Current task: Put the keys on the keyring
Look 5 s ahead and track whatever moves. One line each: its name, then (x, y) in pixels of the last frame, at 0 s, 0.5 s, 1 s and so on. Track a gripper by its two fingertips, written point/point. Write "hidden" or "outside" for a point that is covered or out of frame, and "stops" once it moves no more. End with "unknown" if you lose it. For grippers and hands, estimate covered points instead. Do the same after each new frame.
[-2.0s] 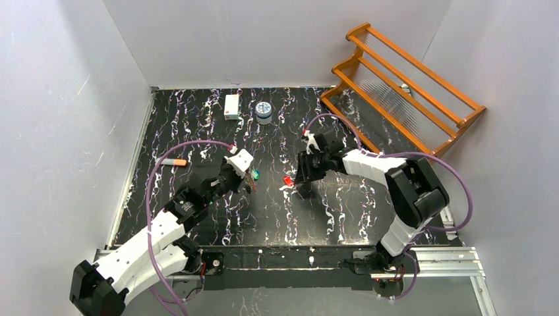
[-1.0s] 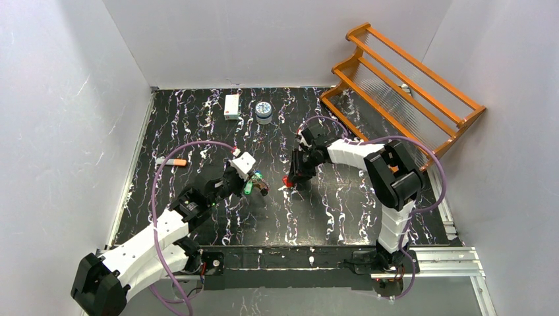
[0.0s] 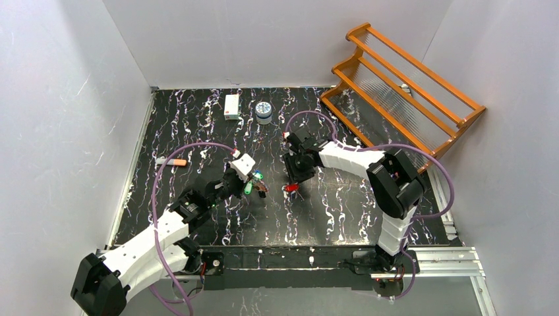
key with red tag: (291, 188) (292, 188) (293, 188) (298, 185) (289, 181) (291, 173) (289, 173) (284, 181) (282, 189) (279, 194) (279, 193)
keyring with colored keys: (256, 184) (257, 184) (257, 184) (258, 184) (258, 184) (262, 186) (269, 188) (272, 190) (274, 192) stops
robot's left gripper: (253, 175)/(253, 175) (254, 174)/(254, 174) (254, 175)/(254, 175) (254, 176)/(254, 176) (254, 176)/(254, 176) (258, 178)/(258, 178) (266, 181)/(266, 181) (269, 183)/(269, 183) (272, 184)/(272, 184) stops
robot's right gripper: (290, 183)/(298, 181) (290, 182)/(301, 178) (293, 185)/(297, 184) (292, 179)/(292, 179) (290, 175)/(290, 175) (288, 163)/(288, 163) (289, 163)/(289, 163) (283, 174)/(283, 174) (280, 184)/(280, 184) (276, 187)/(276, 187) (275, 184)/(275, 184)

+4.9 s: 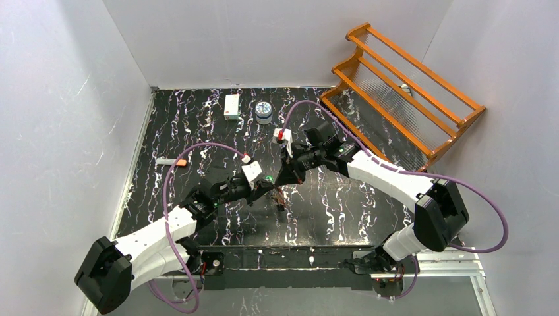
key with red tag: (279, 193) (278, 192) (279, 191) (279, 190) (279, 190) (280, 195) (280, 198) (279, 199) (279, 202) stops
robot's right gripper: (275, 184)/(275, 184) (274, 183)/(274, 183) (274, 180)/(274, 180) (275, 181)/(275, 181) (275, 180)/(275, 180) (278, 179)/(278, 179) (279, 181)/(279, 181) (278, 184)/(283, 172) (282, 190)/(285, 176) (278, 194)/(277, 187) (277, 194)/(276, 189)

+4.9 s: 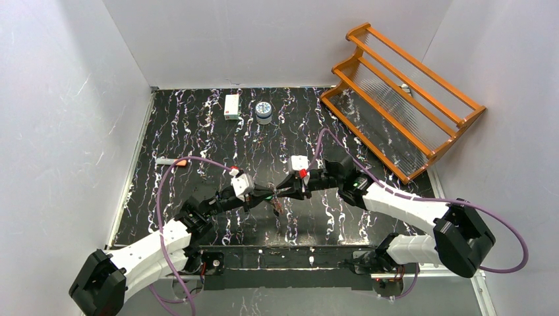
robot's left gripper: (274, 191)/(274, 191) (275, 191)/(275, 191) (271, 183)/(273, 188) (266, 183)/(269, 192) (270, 188)/(272, 194) (272, 192)/(272, 193) (272, 191)/(272, 194) (271, 192)/(271, 192) (269, 192)/(269, 192) (269, 188)/(269, 188) (269, 188)/(269, 188)
robot's right gripper: (277, 195)/(276, 188) (276, 191)/(276, 191) (275, 185)/(275, 185) (274, 194)/(274, 194) (273, 194)/(273, 194) (273, 194)/(273, 194) (273, 194)/(273, 194) (271, 196)/(271, 189) (277, 177)/(281, 163) (273, 185)/(274, 176) (270, 183)/(270, 183)

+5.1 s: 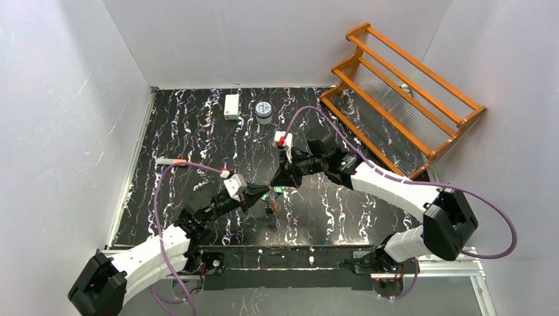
robot's right gripper: (271, 183)/(271, 183) (271, 183)/(271, 183) (272, 184)/(272, 184) (273, 186)/(274, 184) (274, 192)/(279, 180) (279, 194)/(282, 180) (273, 195)/(273, 187) (271, 195)/(271, 186) (271, 191)/(272, 184) (270, 191)/(270, 188) (271, 191)/(271, 191)

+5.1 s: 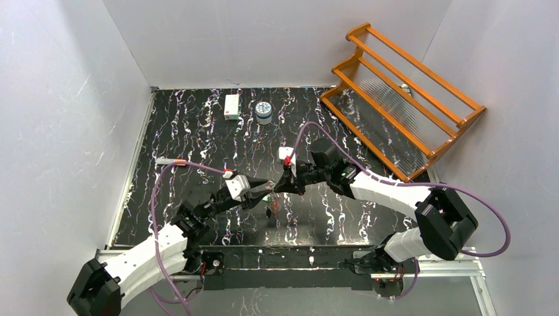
robot's left gripper: (268, 182)/(272, 188) (265, 183)/(268, 191) (271, 190)/(272, 194) (277, 191)/(278, 194) (278, 194)/(278, 194) (274, 191)/(274, 191) stops
robot's right gripper: (274, 189)/(274, 189) (282, 192)/(282, 192) (280, 195)/(280, 195) (280, 195)/(280, 195) (279, 195)/(279, 194) (280, 187)/(283, 168) (281, 187)/(282, 176) (278, 186)/(278, 179) (277, 185)/(277, 180) (276, 184)/(276, 184) (277, 185)/(277, 185)

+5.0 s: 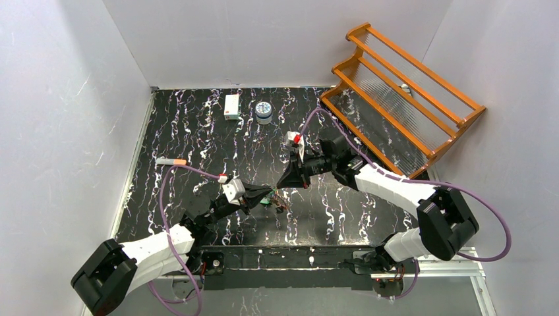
robot's left gripper: (272, 188)/(272, 188) (272, 188)/(272, 188) (272, 188)/(272, 188) (272, 188)/(272, 188) (272, 188)/(272, 188) (263, 176)/(269, 185) (267, 179)/(272, 189) (272, 191)/(275, 198) (272, 192)/(275, 199) (273, 194)/(275, 199) (276, 198)/(276, 198)
robot's right gripper: (277, 185)/(277, 185) (276, 190)/(276, 187) (279, 191)/(278, 180) (275, 196)/(273, 188) (272, 189)/(272, 189) (277, 191)/(277, 191) (277, 193)/(277, 193) (277, 199)/(277, 199) stops

